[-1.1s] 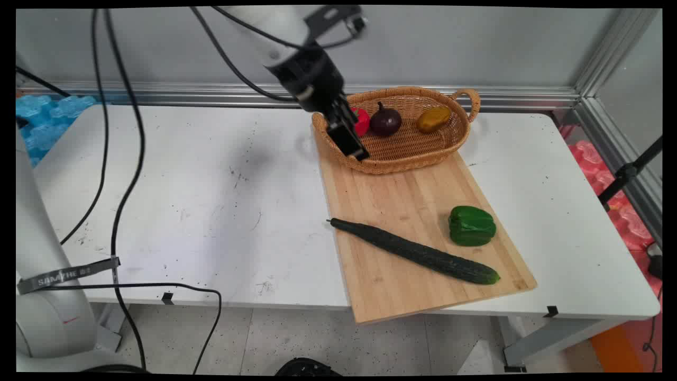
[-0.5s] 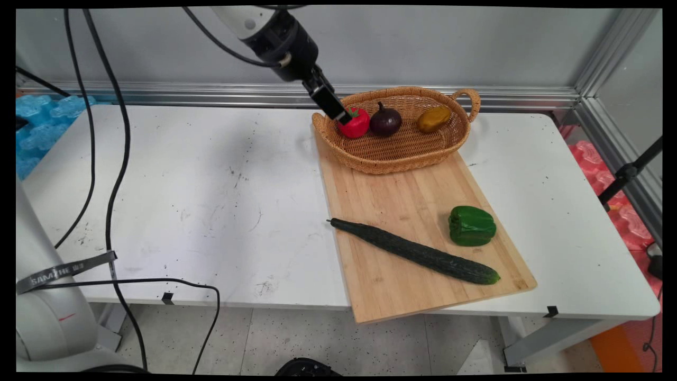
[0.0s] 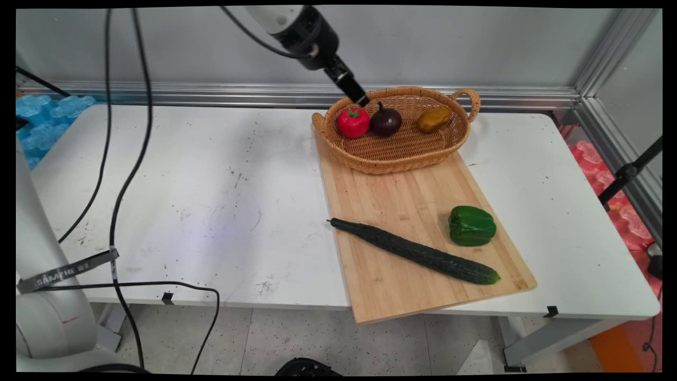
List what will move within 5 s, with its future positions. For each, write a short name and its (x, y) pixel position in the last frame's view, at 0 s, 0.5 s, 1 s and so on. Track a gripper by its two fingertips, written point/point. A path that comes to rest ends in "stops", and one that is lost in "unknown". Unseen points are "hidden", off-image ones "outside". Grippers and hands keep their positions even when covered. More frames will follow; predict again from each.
yellow potato: (434, 119) (434, 119) (434, 119) (434, 119) (434, 119) (433, 115) (433, 106) (434, 102) (424, 131) (415, 163) (411, 189)
robot gripper: (364, 104)/(350, 77) (394, 103)/(381, 79) (421, 111)/(411, 89) (436, 121)/(426, 100) (446, 130)/(434, 109) (441, 121)/(433, 109) (443, 111)/(434, 99) (443, 109)/(434, 95) (429, 141)/(422, 123) (418, 174)/(412, 155) (415, 199)/(409, 181)

